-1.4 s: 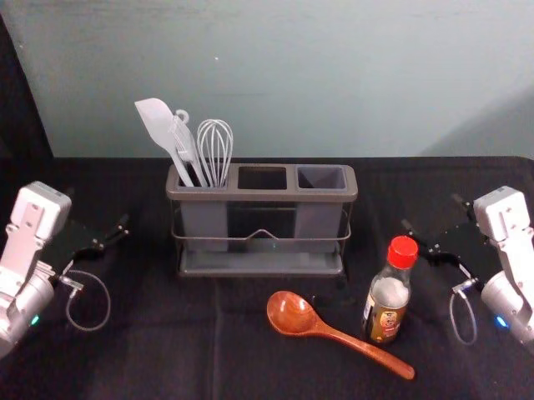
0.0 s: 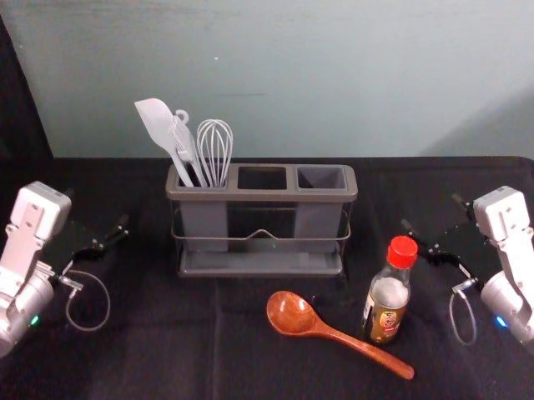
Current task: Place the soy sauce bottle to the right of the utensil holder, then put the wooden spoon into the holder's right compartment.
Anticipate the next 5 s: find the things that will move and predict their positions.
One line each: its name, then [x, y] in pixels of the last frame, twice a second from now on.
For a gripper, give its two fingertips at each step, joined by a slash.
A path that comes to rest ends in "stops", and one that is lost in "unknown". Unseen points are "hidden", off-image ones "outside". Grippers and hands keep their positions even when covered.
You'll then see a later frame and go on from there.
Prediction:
soy sauce bottle with red cap: [389, 292] [389, 292] [389, 292] [389, 291] [389, 291] [390, 290] [396, 263] [395, 231] [381, 217] [375, 218] [371, 217]
robot's right gripper: [405, 224]/[452, 198] [433, 246]/[485, 219] [425, 283]/[472, 246] [374, 277]/[419, 241] [370, 261]/[406, 237] [385, 253]/[403, 241] [394, 225]/[413, 215] [394, 193]/[412, 184] [377, 181]/[394, 172] [371, 181]/[388, 173] [373, 175]/[407, 159]

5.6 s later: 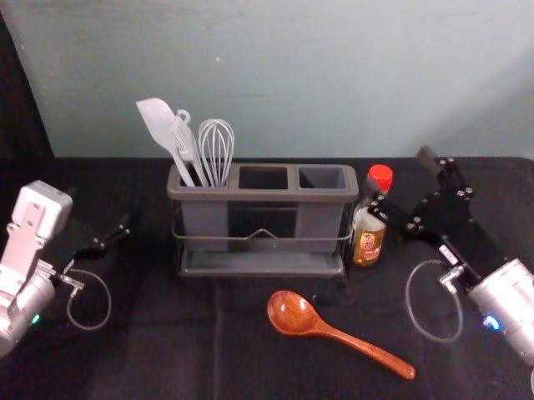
wooden spoon: [334, 333] [334, 333] [334, 333] [334, 333] [334, 333] [334, 333] [334, 333] [334, 333] [334, 332] [334, 324] [334, 285]
robot's right gripper: [363, 183]/[416, 153] [305, 251]/[351, 215] [287, 276]/[331, 239] [288, 275]/[332, 238] [285, 309]/[325, 278] [274, 335]/[311, 301] [271, 334]/[305, 297] [267, 331]/[301, 294] [268, 333]/[302, 296] [272, 324]/[301, 293] [271, 270]/[305, 236]

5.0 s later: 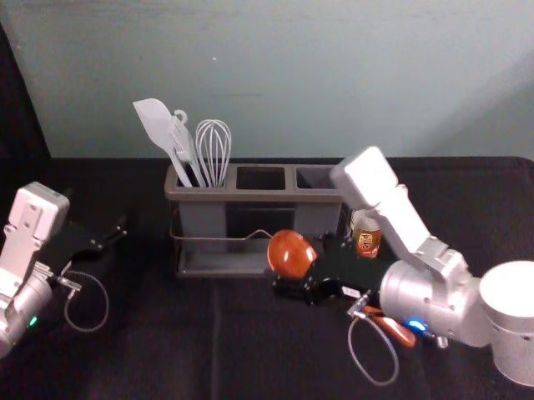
wooden spoon: [334, 285] [351, 233] [365, 192] [364, 192] [364, 192] [343, 171] [330, 149] [325, 128] [321, 107] [320, 127] [316, 146]
robot's right gripper: [271, 270]/[305, 236] [304, 173]/[351, 144] [320, 160]/[366, 134] [319, 159]/[365, 133] [319, 158]/[366, 132] [302, 146]/[346, 122] [277, 94]/[319, 71] [270, 61]/[312, 40] [282, 59]/[324, 43] [291, 87]/[328, 75] [291, 106]/[325, 95]

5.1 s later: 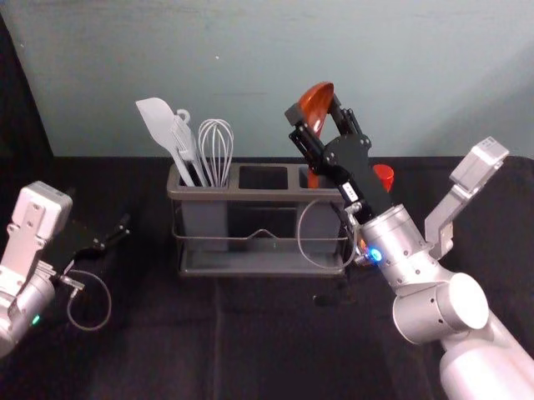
wooden spoon: [315, 150] [315, 161] [314, 169] [315, 172] [313, 185] stops
robot's right gripper: [291, 108]/[325, 98] [294, 119]/[328, 109] [295, 127]/[328, 118] [298, 130]/[331, 121] [296, 132]/[335, 121] [324, 90]/[372, 71] [420, 65]/[481, 45] [424, 127]/[481, 105] [408, 171]/[458, 149] [401, 188]/[450, 167] [401, 189]/[451, 167]

